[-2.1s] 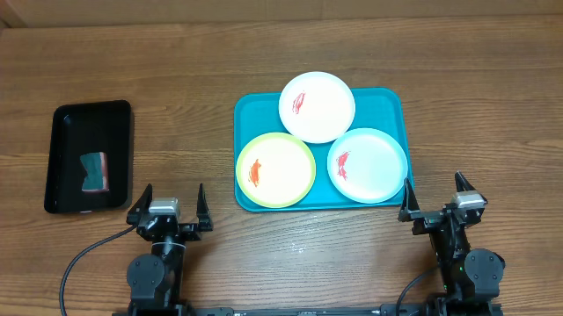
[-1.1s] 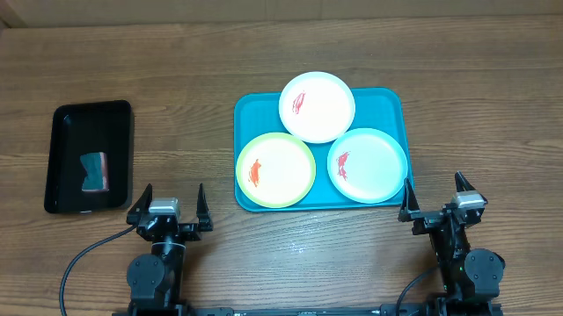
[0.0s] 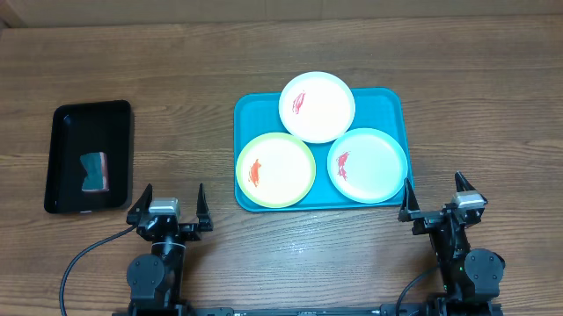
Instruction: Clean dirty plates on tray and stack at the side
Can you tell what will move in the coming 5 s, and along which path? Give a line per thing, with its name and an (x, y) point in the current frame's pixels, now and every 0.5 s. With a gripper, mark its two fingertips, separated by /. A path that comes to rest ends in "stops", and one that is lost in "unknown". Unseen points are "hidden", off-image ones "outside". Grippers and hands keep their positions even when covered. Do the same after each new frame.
green and pink sponge: (94, 172) (94, 172) (94, 172) hidden hidden (94, 172) (94, 172) (96, 175) (97, 173) (90, 165) (80, 154)
robot's left gripper: (152, 186)/(200, 185) (152, 186)/(200, 185) (195, 177)/(231, 195) (144, 155)/(196, 152) (86, 148)/(130, 122) (80, 167)/(119, 149) (79, 168)/(115, 157) (87, 178)/(109, 170) (82, 170)/(104, 162) (87, 172)/(105, 164) (84, 155)/(84, 155)

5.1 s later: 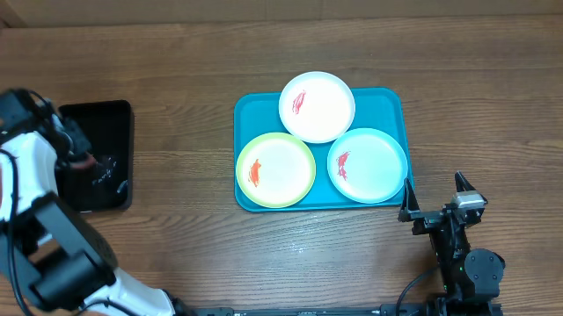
green and pink sponge: (78, 153) (70, 133) (74, 123) (79, 118) (195, 143) (254, 166) (261, 169) stops
robot's left gripper: (76, 147)/(76, 147) (97, 165)/(97, 164) (77, 133)/(77, 133) (85, 115)/(85, 115) (221, 143)/(221, 143) (264, 167)/(265, 167) (264, 161)/(264, 161) stops
robot's right gripper: (407, 179)/(455, 174) (407, 179)/(455, 174) (407, 179)/(455, 174) (407, 179)/(455, 174) (407, 179)/(455, 174) (407, 179)/(455, 174) (372, 214)/(407, 177) (395, 179)/(436, 158) (355, 132)/(369, 131) (308, 150)/(325, 151) (306, 143)/(324, 141)

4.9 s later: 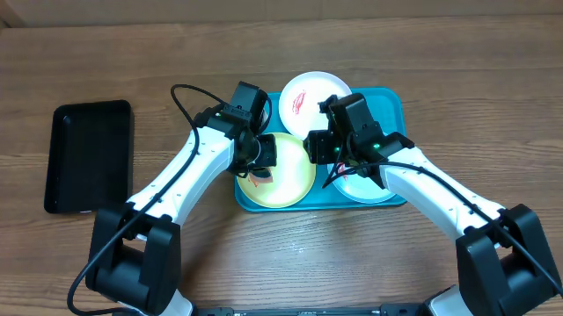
green and pink sponge: (260, 168) (260, 166) (262, 165) (265, 164) (268, 167) (271, 170) (272, 168) (272, 165) (273, 162) (263, 164) (251, 168)
robot's left gripper: (265, 162)/(265, 162) (265, 161)/(265, 161) (267, 159)/(267, 159) (270, 156)/(270, 156) (273, 169)/(284, 168) (271, 166)/(279, 165) (268, 167)/(282, 165) (265, 170)/(265, 170) (270, 156)/(271, 156) (263, 170)/(263, 170) (249, 163)/(249, 163)
robot's right gripper: (306, 144)/(323, 143) (306, 150)/(322, 147) (303, 154)/(318, 151) (306, 160)/(317, 159) (305, 162)/(320, 161) (310, 163)/(317, 163) stops

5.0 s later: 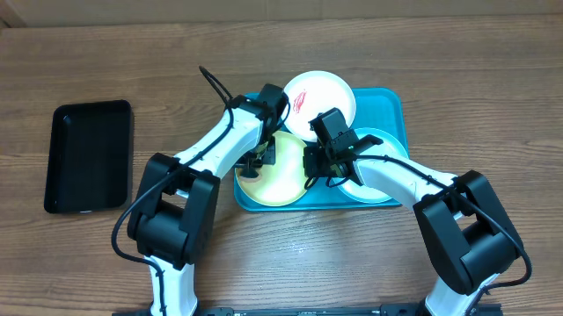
green and pink sponge: (251, 168) (269, 164) (255, 173) (271, 168) (258, 173) (242, 156) (226, 140) (199, 134) (155, 146) (121, 155) (122, 156)
yellow plate: (274, 169) (275, 169) (274, 169) (277, 169) (274, 170) (274, 169) (274, 168) (277, 155) (282, 125) (299, 101) (370, 103)
robot's left gripper: (249, 163)/(249, 163) (273, 163)/(273, 163) (255, 165)/(255, 165) (281, 165)/(281, 165) (256, 168)/(257, 168) (289, 172)/(289, 172) (251, 146)/(251, 146) (167, 131)/(167, 131) (114, 146)/(114, 146) stops
robot's right gripper: (313, 163)/(313, 163) (313, 163)/(313, 163) (313, 163)/(313, 163) (314, 162)/(314, 162) (313, 163)/(313, 163) (314, 163)/(314, 163) (313, 165)/(313, 165) (320, 147)/(320, 147) (313, 112)/(313, 112) (312, 127)/(312, 127) (422, 115)/(422, 115)

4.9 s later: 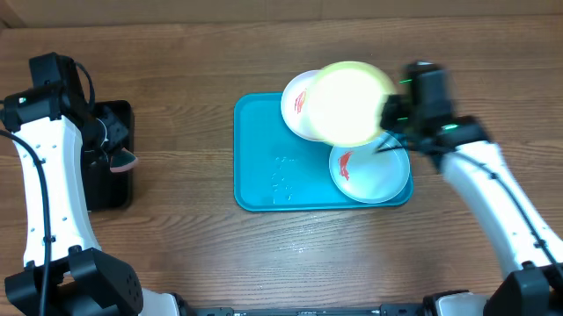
green and pink sponge: (122, 156) (122, 156) (121, 153) (121, 153) (121, 152) (121, 152) (121, 152) (137, 144) (119, 149) (104, 154) (98, 154)
yellow plate: (350, 104) (432, 104) (442, 112) stops
white plate: (319, 105) (319, 105) (319, 105) (319, 105) (319, 105) (319, 105) (294, 121) (277, 158) (281, 158) stops
robot's left gripper: (116, 149)/(117, 149) (116, 148)/(117, 148) (115, 145)/(116, 145) (115, 145)/(116, 145) (115, 144)/(116, 144) (115, 144)/(116, 144) (116, 144)/(116, 144) (136, 137)/(136, 137) (116, 132)/(116, 131) (98, 152)/(98, 152) (98, 165)/(98, 165)
robot's right gripper: (399, 110)/(399, 110) (471, 124)/(471, 124) (477, 123)/(485, 130) (430, 101)/(451, 115) (339, 92)/(378, 92) (345, 109)/(360, 109) (332, 116)/(332, 116) (315, 148)/(315, 148) (323, 149)/(323, 149) (323, 160)/(323, 160) (322, 160)/(322, 160)

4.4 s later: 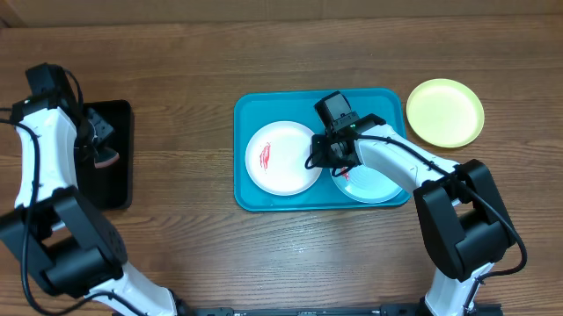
green and pink sponge: (105, 154) (99, 154) (94, 154) (87, 140) (81, 118) (173, 106) (262, 138) (276, 155) (257, 156) (254, 155) (251, 155)
robot's left gripper: (98, 147)/(98, 147) (95, 167)/(95, 167) (105, 166)/(105, 166) (68, 129)/(68, 129) (68, 115)/(68, 115) (174, 103)/(174, 103) (275, 137)/(276, 137) (281, 153)/(281, 153) (246, 152)/(246, 152) (286, 140)/(287, 140) (264, 153)/(264, 153)

